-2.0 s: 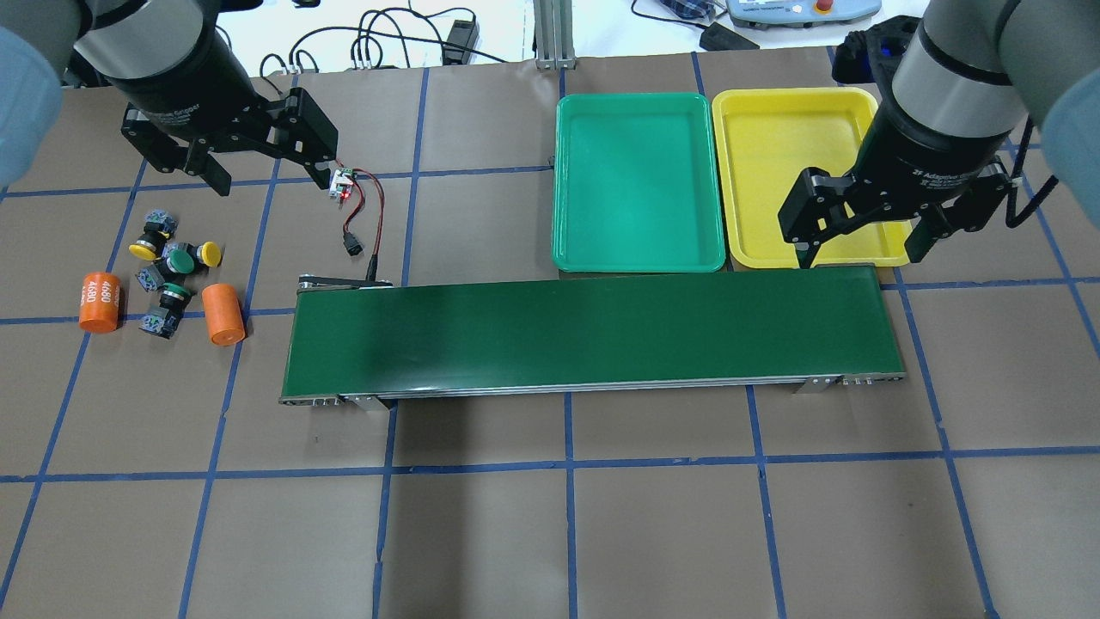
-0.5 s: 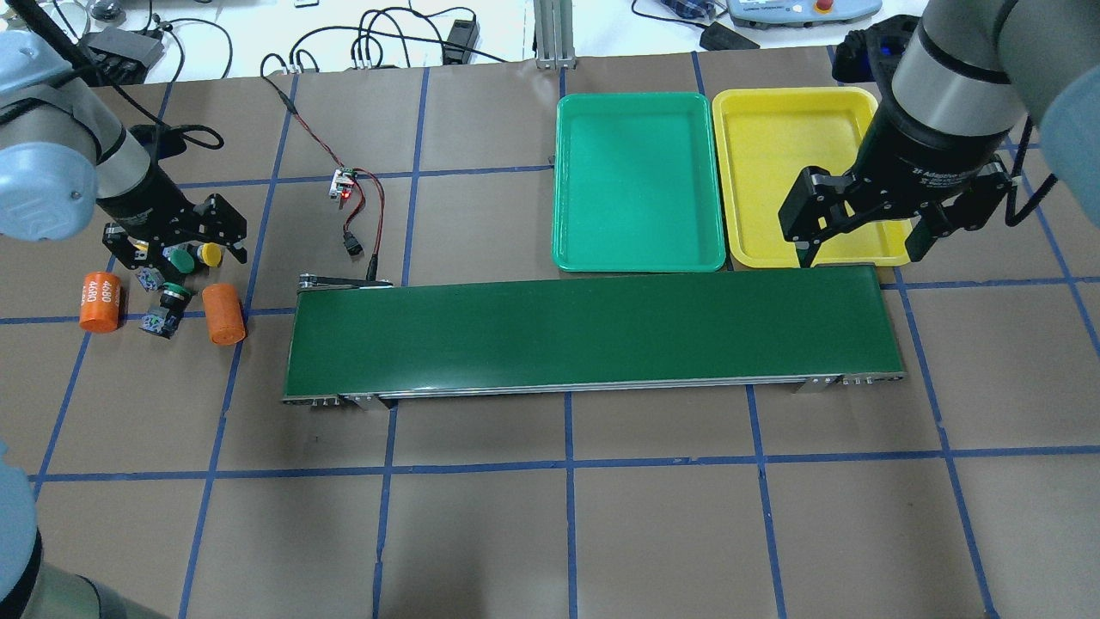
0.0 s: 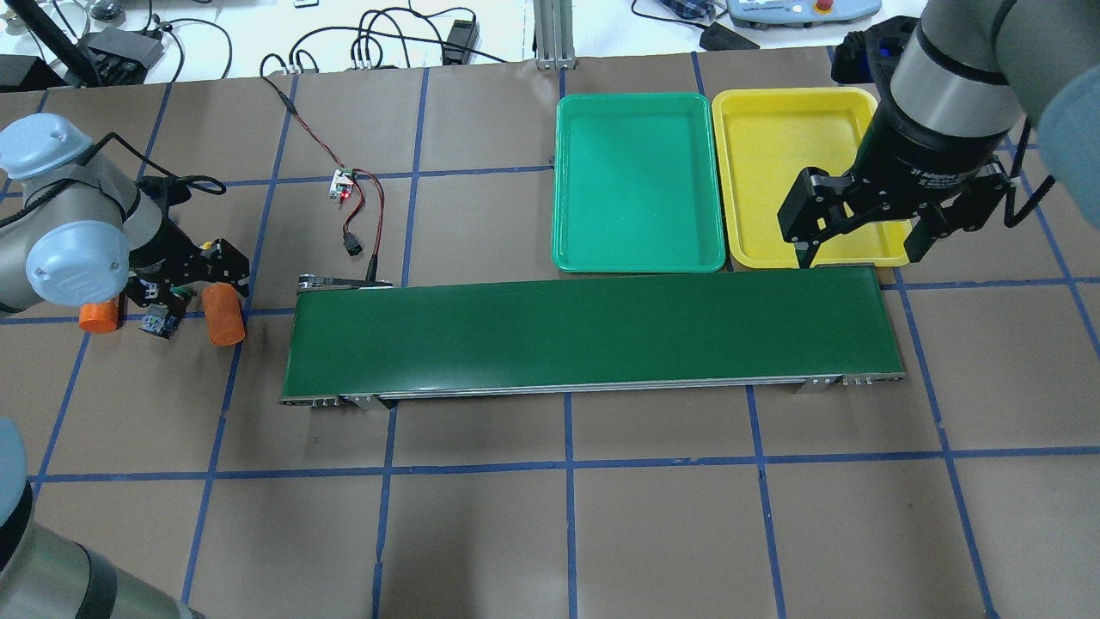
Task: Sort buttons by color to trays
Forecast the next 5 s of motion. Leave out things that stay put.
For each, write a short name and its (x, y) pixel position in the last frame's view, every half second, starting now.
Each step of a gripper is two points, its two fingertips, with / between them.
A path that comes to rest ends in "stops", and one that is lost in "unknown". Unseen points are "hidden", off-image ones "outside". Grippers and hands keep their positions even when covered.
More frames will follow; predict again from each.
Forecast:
plain orange cylinder: (223, 313) (223, 313) (224, 312) (229, 304) (294, 297) (353, 309) (357, 319) (361, 327) (359, 333) (369, 332) (383, 332)
robot's left gripper: (187, 309)/(245, 291) (201, 324)/(257, 305) (220, 325)/(250, 313) (226, 318)/(256, 299) (296, 318)/(323, 292) (352, 334)/(372, 305) (360, 345)/(375, 316) (357, 356)/(372, 327) (334, 350)/(366, 298) (240, 322)/(292, 276) (89, 321)/(155, 285)

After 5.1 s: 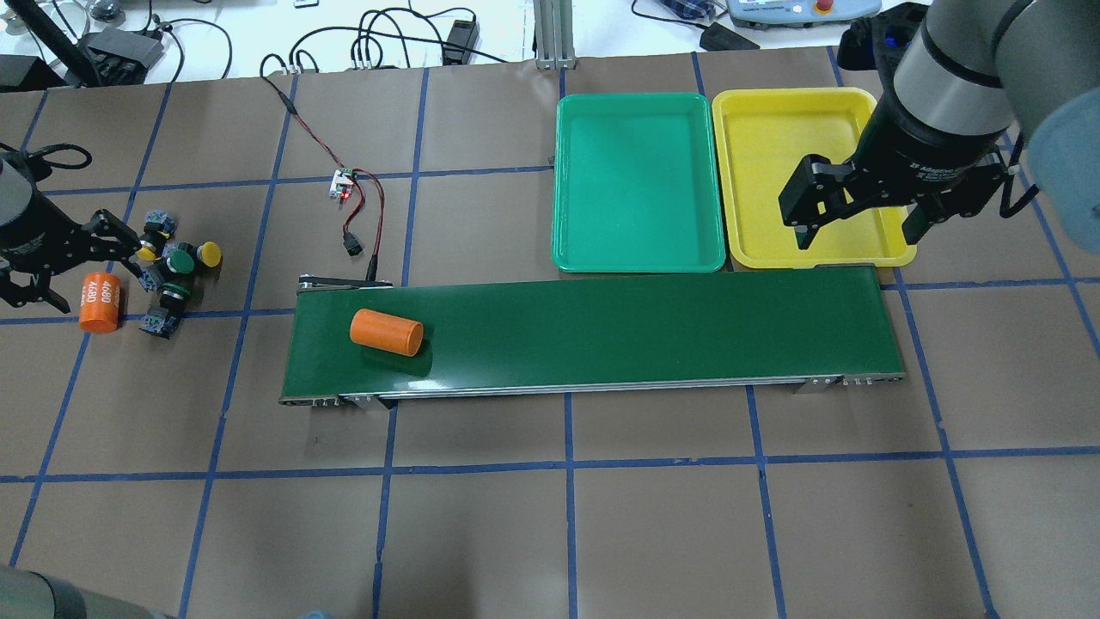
plain orange cylinder: (387, 332) (395, 332) (410, 330) (421, 330) (437, 330) (451, 329) (465, 328) (476, 328) (487, 328) (502, 327) (512, 327)
orange cylinder marked 4680: (100, 301) (100, 301) (100, 301) (100, 301) (100, 301) (102, 302) (105, 303) (102, 305) (98, 308) (135, 296) (216, 284)
robot's left gripper: (73, 309)/(139, 276) (69, 271)/(133, 254) (55, 271)/(117, 255) (61, 284)/(120, 264) (78, 293)/(132, 263) (75, 304)/(128, 272) (90, 318)/(141, 285) (84, 322)/(130, 293) (93, 320)/(122, 302) (135, 311)/(161, 287) (261, 303)/(280, 273)
robot's right gripper: (805, 241)/(903, 238) (805, 238)/(903, 235) (804, 240)/(901, 237) (803, 241)/(901, 238) (801, 246)/(898, 246) (798, 258)/(894, 259) (797, 265)/(893, 265) (796, 271)/(891, 271) stops

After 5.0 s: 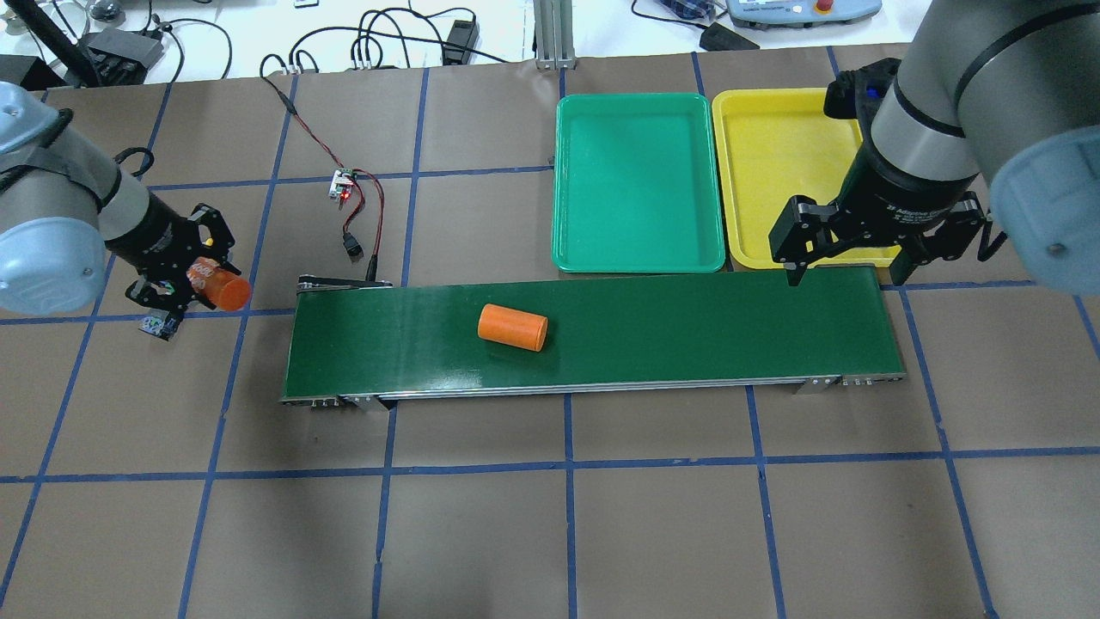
plain orange cylinder: (512, 327) (527, 326) (542, 326) (557, 325) (570, 323) (583, 323) (597, 323) (609, 323) (620, 322) (633, 322) (649, 322)
orange cylinder marked 4680: (217, 284) (270, 299) (324, 314) (377, 328) (389, 328) (402, 328) (415, 328) (427, 328) (438, 327) (451, 327) (466, 327)
green push button: (165, 311) (165, 311) (165, 311) (165, 311) (165, 311) (165, 311) (165, 311) (164, 310) (158, 303) (193, 293) (287, 295)
robot's left gripper: (262, 303)/(281, 273) (350, 329)/(359, 298) (355, 344)/(366, 302) (276, 320)/(314, 265) (145, 338)/(205, 304) (124, 328)/(182, 325) (134, 308)/(183, 322) (154, 310)/(185, 322) (155, 301)/(175, 312) (190, 284)/(205, 301) (290, 286)/(296, 311)

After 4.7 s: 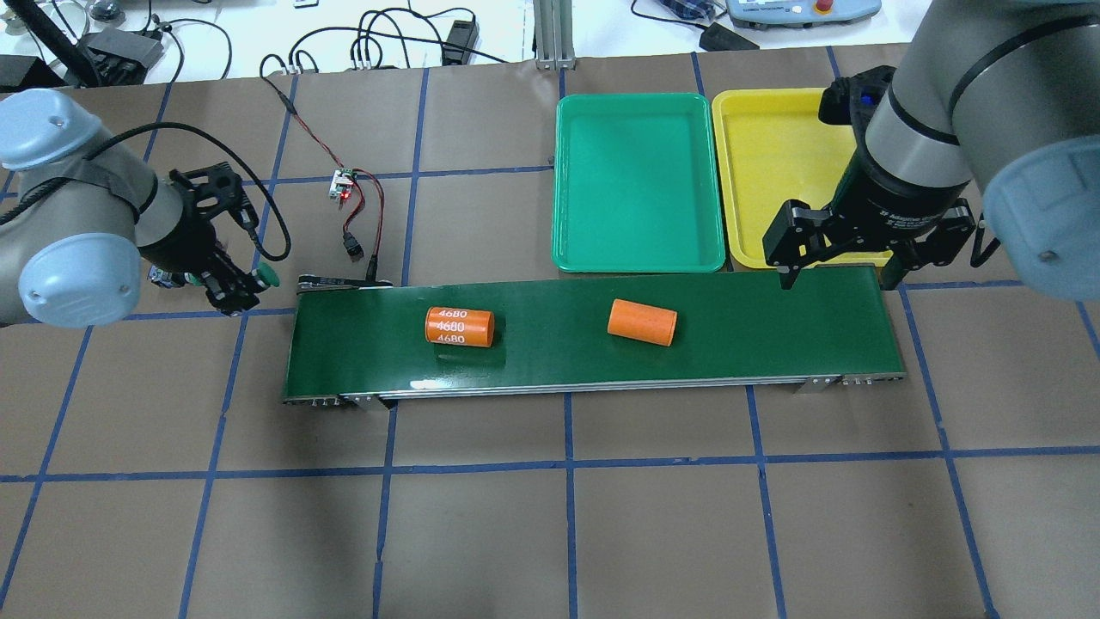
plain orange cylinder: (641, 322) (655, 322) (668, 321) (681, 320) (694, 320) (703, 320) (718, 318) (735, 318) (748, 318) (760, 318) (772, 318)
orange cylinder marked 4680: (459, 327) (472, 327) (484, 325) (497, 325) (510, 325) (518, 325) (534, 323) (550, 323) (562, 323) (573, 322) (585, 322)
green push button: (246, 285) (324, 303) (352, 323) (373, 335) (383, 335) (391, 335) (407, 334) (422, 334) (435, 332) (446, 332) (457, 332)
robot's left gripper: (239, 282)/(250, 303) (320, 296)/(323, 322) (347, 314)/(351, 342) (309, 261)/(327, 316) (160, 208)/(199, 241) (105, 205)/(160, 208) (112, 229)/(166, 219) (126, 236)/(178, 226) (128, 241)/(177, 234) (144, 241)/(166, 238) (139, 238)/(162, 230)

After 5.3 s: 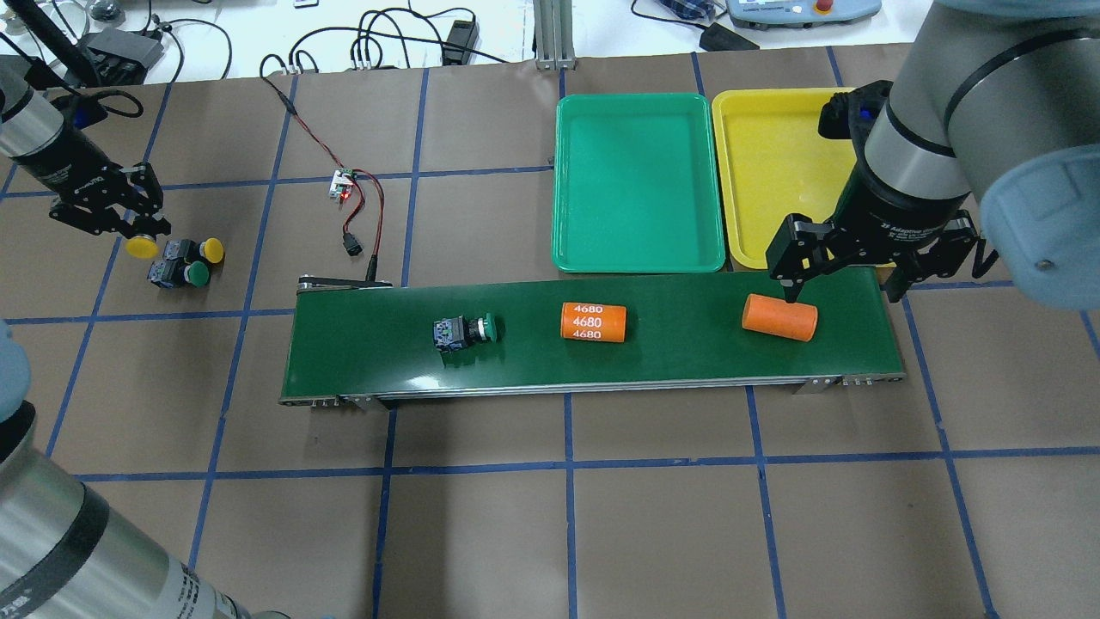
plain orange cylinder: (779, 316) (798, 316) (812, 315) (826, 314) (840, 313) (855, 313) (872, 312) (889, 310) (907, 313) (927, 334) (947, 355)
orange cylinder marked 4680: (593, 322) (611, 320) (625, 320) (639, 319) (652, 318) (665, 318) (680, 317) (694, 317) (708, 316) (721, 316) (734, 316)
green push button: (464, 332) (482, 330) (495, 329) (508, 328) (522, 328) (535, 327) (549, 327) (564, 327) (578, 327) (590, 326) (602, 325)
yellow push button: (139, 232) (246, 281) (317, 302) (353, 322) (363, 340) (373, 337) (386, 337) (400, 337) (413, 337) (425, 336) (437, 336)
robot's left gripper: (160, 254)/(184, 241) (242, 300)/(265, 280) (324, 320)/(339, 298) (359, 338)/(370, 316) (344, 356)/(366, 313) (284, 312)/(330, 264) (164, 258)/(227, 233) (150, 240)/(201, 252) (157, 245)/(193, 272) (161, 243)/(196, 270) (164, 235)/(198, 262)
robot's right gripper: (793, 293)/(886, 293) (792, 287)/(885, 288) (793, 283)/(887, 283) (792, 286)/(885, 287) (781, 275)/(875, 298) (773, 255)/(852, 309) (756, 230)/(811, 300) (695, 254)/(741, 318) (642, 254)/(678, 314) (614, 275)/(646, 331) (607, 277)/(636, 330)

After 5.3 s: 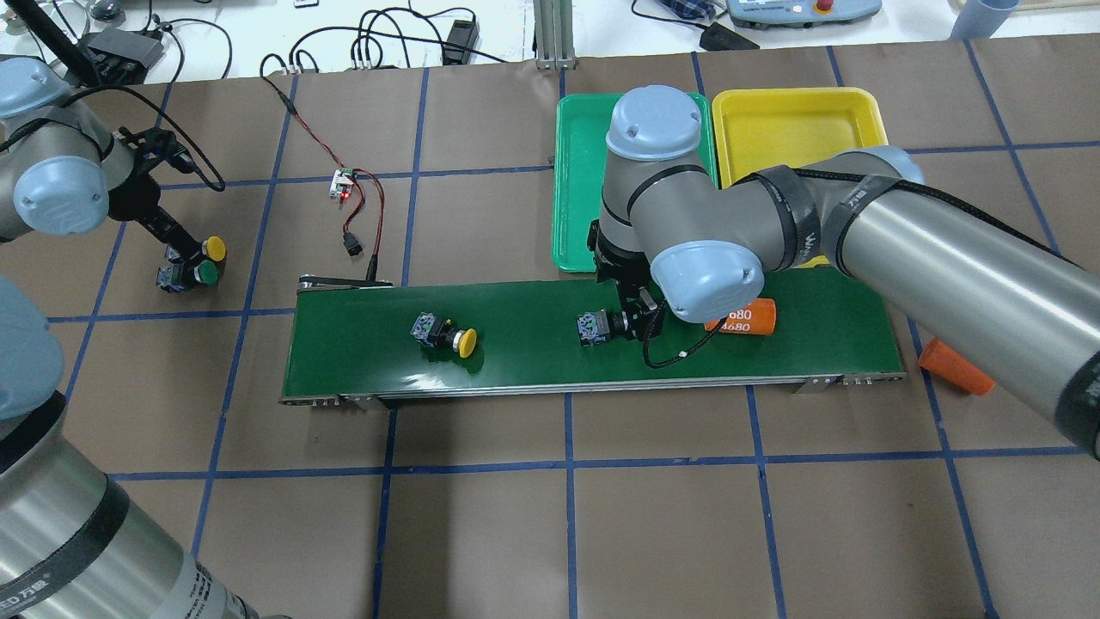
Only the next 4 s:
orange cylinder marked 4680: (741, 316) (755, 315) (770, 313) (782, 312) (794, 311) (807, 311) (820, 311) (832, 310) (842, 309)
green push button: (608, 325) (616, 319) (624, 293) (640, 246) (647, 221) (646, 228) stops
yellow push button: (443, 335) (457, 335) (472, 334) (485, 334) (496, 334) (508, 333) (521, 332) (533, 332) (543, 332)
yellow push button: (196, 251) (196, 251) (195, 251) (188, 249) (182, 242) (221, 235) (270, 253) (310, 289) (344, 320)
robot's left gripper: (165, 235)/(199, 262) (173, 234)/(209, 257) (181, 239)/(219, 258) (182, 236)/(215, 253) (185, 233)/(208, 245) (219, 215)/(241, 231) (305, 264)/(324, 290) (345, 299)/(368, 325) (351, 304)/(376, 330)
robot's right gripper: (608, 283)/(635, 335) (615, 300)/(630, 329) (622, 278)/(633, 301) (650, 217)/(659, 240) (645, 205)/(653, 228) (648, 208)/(656, 230) (646, 188)/(664, 240) (649, 186)/(668, 240) (662, 205)/(685, 263)

